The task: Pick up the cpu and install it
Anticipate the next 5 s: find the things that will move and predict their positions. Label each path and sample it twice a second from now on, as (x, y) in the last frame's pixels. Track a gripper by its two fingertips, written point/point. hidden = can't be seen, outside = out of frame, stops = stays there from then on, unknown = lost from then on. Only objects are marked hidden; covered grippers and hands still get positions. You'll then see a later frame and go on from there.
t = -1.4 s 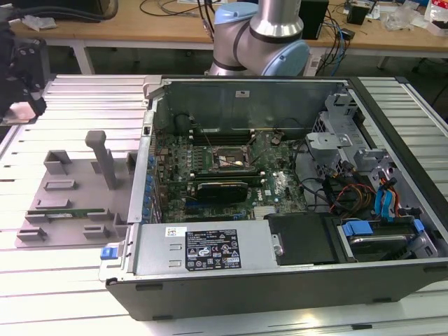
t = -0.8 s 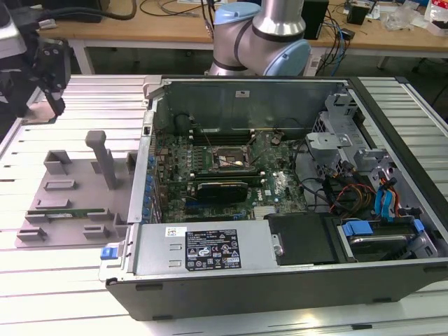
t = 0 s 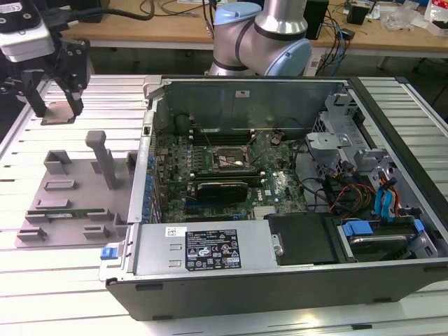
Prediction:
square silver CPU: (59, 113) (74, 113) (88, 113) (103, 113) (119, 113) (135, 113) (150, 113) (165, 113) (177, 113) (190, 113) (202, 114)
gripper: (85, 116)/(54, 118) (101, 116)/(71, 118) (112, 116)/(82, 118) (128, 116)/(98, 118) (142, 116)/(112, 118) (155, 116)/(126, 117) (168, 116)/(139, 117) (182, 116)/(153, 117) (196, 116)/(167, 117) (206, 116)/(178, 118) (218, 116)/(189, 118)

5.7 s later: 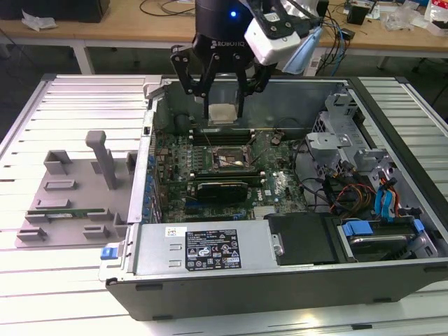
square silver CPU: (223, 115) (235, 115) (246, 116) (256, 116) (252, 118) (247, 120) (245, 122) (243, 123) stops
gripper: (238, 117)/(210, 118) (248, 117)/(220, 118) (261, 118)/(234, 119) (268, 117)/(242, 118) (265, 120)/(239, 120) (259, 122)/(235, 123) (255, 124)/(232, 125) (252, 125)/(230, 126) stops

